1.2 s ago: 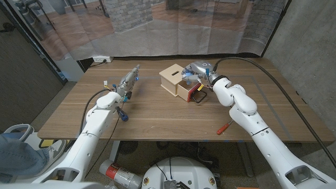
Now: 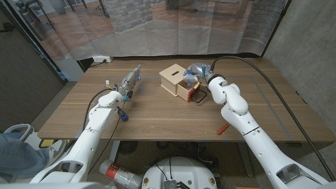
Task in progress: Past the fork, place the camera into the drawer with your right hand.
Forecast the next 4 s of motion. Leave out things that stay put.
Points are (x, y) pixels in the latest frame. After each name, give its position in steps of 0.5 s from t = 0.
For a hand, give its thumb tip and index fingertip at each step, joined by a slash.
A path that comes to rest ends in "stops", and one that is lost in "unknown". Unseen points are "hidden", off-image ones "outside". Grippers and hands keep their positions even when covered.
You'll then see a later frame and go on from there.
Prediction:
small blue toy camera: (189, 79) (189, 80) (188, 82) (188, 85) stops
right robot hand: (183, 79)/(184, 74) (184, 80)/(184, 75) (182, 81)/(184, 76) (181, 81)/(183, 75) (181, 80)/(183, 73) (181, 78)/(183, 71) (181, 76)/(182, 69) (180, 74)/(182, 65) (181, 72)/(182, 63)

